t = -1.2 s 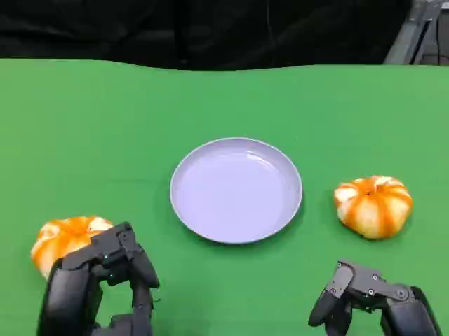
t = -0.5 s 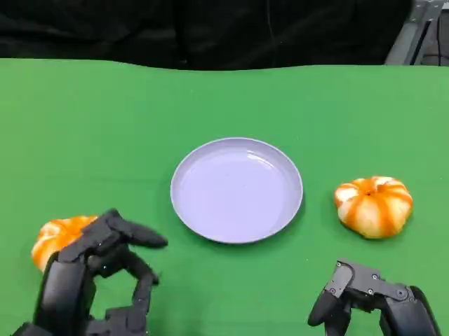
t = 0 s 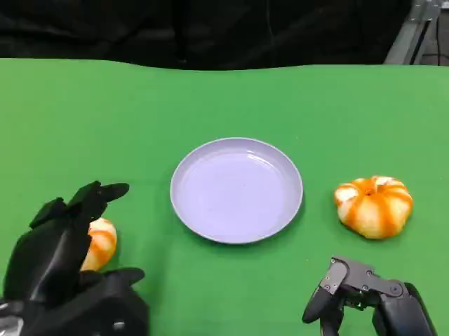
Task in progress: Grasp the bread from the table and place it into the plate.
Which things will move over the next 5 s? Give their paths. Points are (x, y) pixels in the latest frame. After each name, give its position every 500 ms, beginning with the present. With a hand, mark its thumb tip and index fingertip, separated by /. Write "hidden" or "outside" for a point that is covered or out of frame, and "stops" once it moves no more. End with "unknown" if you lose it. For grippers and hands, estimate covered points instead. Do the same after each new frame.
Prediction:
orange-striped bread bun: (74, 249) (74, 248) (78, 234) (107, 200) (169, 176) (224, 174) (227, 199) stops
left robot hand: (143, 273)/(128, 187) (115, 265)/(102, 214) (102, 248)/(91, 217) (127, 220)/(122, 184) (182, 202)/(183, 162) (235, 195)/(240, 149) (239, 200)/(246, 137) (219, 213)/(231, 158) (173, 256)/(193, 233) (139, 287)/(163, 289) (147, 272)/(167, 274)
right robot hand: (330, 313)/(304, 321) (329, 315)/(303, 323) (330, 316)/(303, 324) (332, 315)/(305, 322) (332, 315)/(304, 323) (330, 318)/(303, 326) (326, 321)/(299, 328) (329, 321)/(301, 328) (330, 322)/(302, 329) (331, 317)/(304, 324) (335, 294)/(310, 300)

